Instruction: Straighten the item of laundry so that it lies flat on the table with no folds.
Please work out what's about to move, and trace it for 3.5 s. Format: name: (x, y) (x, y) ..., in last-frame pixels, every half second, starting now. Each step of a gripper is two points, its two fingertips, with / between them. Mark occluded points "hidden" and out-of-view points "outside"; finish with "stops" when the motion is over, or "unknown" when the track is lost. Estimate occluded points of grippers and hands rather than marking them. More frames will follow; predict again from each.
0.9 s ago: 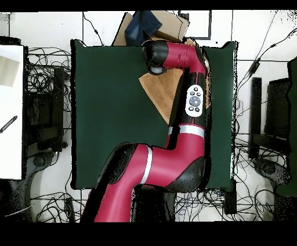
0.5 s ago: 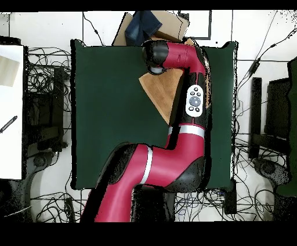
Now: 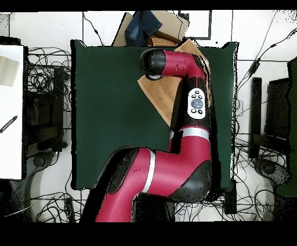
tan towel: (176, 84) (166, 82) (153, 81) (140, 81) (136, 82) stops
gripper: (158, 64)/(158, 64) (146, 67)/(146, 67) (128, 70)/(128, 70) (109, 70)/(109, 70) (102, 67)/(109, 70) (112, 63)/(121, 67) (119, 60)/(128, 64) (140, 56)/(149, 60)

